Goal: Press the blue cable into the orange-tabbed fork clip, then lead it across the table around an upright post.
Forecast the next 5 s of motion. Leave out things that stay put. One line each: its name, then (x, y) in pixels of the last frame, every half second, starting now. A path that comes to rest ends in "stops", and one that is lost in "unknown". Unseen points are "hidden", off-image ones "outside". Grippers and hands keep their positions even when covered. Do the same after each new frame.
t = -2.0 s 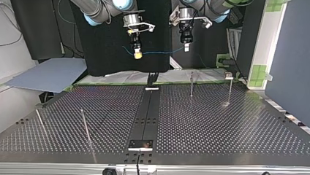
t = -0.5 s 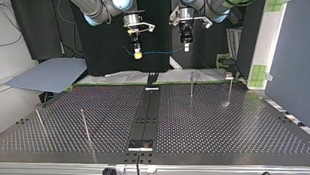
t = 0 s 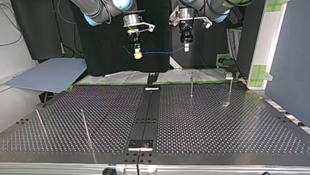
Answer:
blue cable: (170, 53) (170, 53) (170, 53) (170, 53) (170, 53) (170, 53) (170, 53) (170, 53) (172, 55) (173, 57) (176, 63)
robot's left gripper: (187, 51) (187, 51) (187, 51) (187, 51) (187, 51) (187, 51) (186, 50) (187, 50) (195, 54) (201, 58) (204, 63)
robot's right gripper: (138, 56) (138, 56) (138, 56) (138, 56) (138, 56) (139, 56) (139, 56) (140, 55) (137, 52) (135, 51) (136, 61)

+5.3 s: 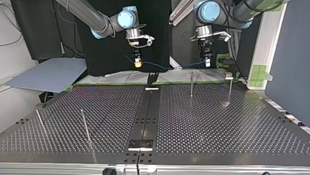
blue cable: (177, 67) (178, 67) (178, 69) (177, 73) (177, 75) (176, 75) (176, 74) stops
robot's left gripper: (208, 66) (211, 66) (209, 65) (205, 69) (204, 70) (203, 75) (203, 76) (201, 72) (201, 72) (200, 71) (202, 73)
robot's right gripper: (139, 64) (140, 69) (139, 73) (144, 72) (145, 73) (144, 74) (142, 74) (142, 73) (141, 72) stops

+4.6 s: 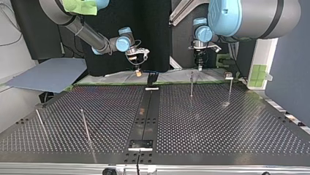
blue cable: (174, 72) (174, 73) (174, 74) (173, 74) (172, 74) (171, 75) (170, 80) (170, 81) stops
robot's left gripper: (200, 70) (202, 73) (201, 75) (201, 79) (200, 80) (203, 83) (204, 83) (205, 84) (205, 82) (203, 72) (197, 68)
robot's right gripper: (140, 73) (140, 75) (138, 76) (136, 79) (133, 80) (129, 83) (127, 90) (123, 92) stops

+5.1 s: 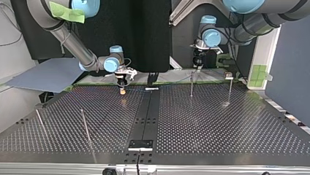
robot's left gripper: (197, 69) (195, 72) (196, 69) (197, 71) (197, 70) (193, 69) (184, 66) (182, 72) (183, 73) (181, 81) (181, 82)

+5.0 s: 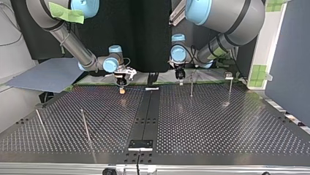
blue cable: (170, 84) (170, 84) (170, 85) (170, 85) (170, 85) (169, 90) (169, 96) (169, 101) (167, 103) (163, 105) (160, 109)
robot's left gripper: (181, 82) (181, 84) (182, 84) (183, 84) (181, 84) (176, 90) (174, 98) (174, 103) (173, 105) (171, 106) (170, 108)
robot's right gripper: (123, 90) (123, 90) (123, 90) (123, 90) (123, 89) (121, 93) (122, 101) (122, 108) (119, 114) (113, 120) (107, 126)

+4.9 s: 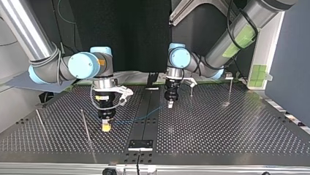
blue cable: (160, 108) (156, 116) (150, 123) (144, 129) (139, 130) (133, 130) (129, 128) (126, 126) (127, 124) (130, 122) (132, 121)
robot's left gripper: (170, 107) (166, 117) (159, 126) (153, 132) (149, 133) (143, 133) (140, 131) (139, 129) (140, 125) (140, 124) (144, 120)
robot's right gripper: (108, 125) (100, 130) (86, 135) (74, 136) (65, 136) (54, 137) (45, 134) (38, 132) (39, 126) (55, 115) (64, 110)

